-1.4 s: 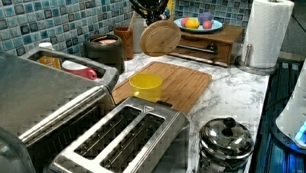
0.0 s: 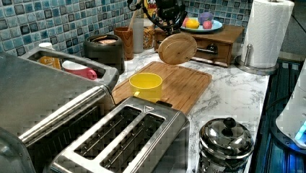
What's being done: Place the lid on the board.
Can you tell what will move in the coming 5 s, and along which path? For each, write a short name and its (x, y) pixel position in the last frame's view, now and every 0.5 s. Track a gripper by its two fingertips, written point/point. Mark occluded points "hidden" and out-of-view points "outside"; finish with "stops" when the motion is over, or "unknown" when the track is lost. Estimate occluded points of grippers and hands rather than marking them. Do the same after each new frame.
round wooden lid with peg handle: (177, 47) (183, 34) (181, 31) (173, 45) (175, 56) (177, 62) (177, 69) stops
black robot gripper: (172, 41)/(178, 38) (180, 28)/(186, 27) (178, 24)/(184, 23) (170, 38)/(176, 36) (171, 48)/(177, 46) (171, 52)/(181, 50) (166, 53)/(186, 49) (162, 50)/(186, 47) stops

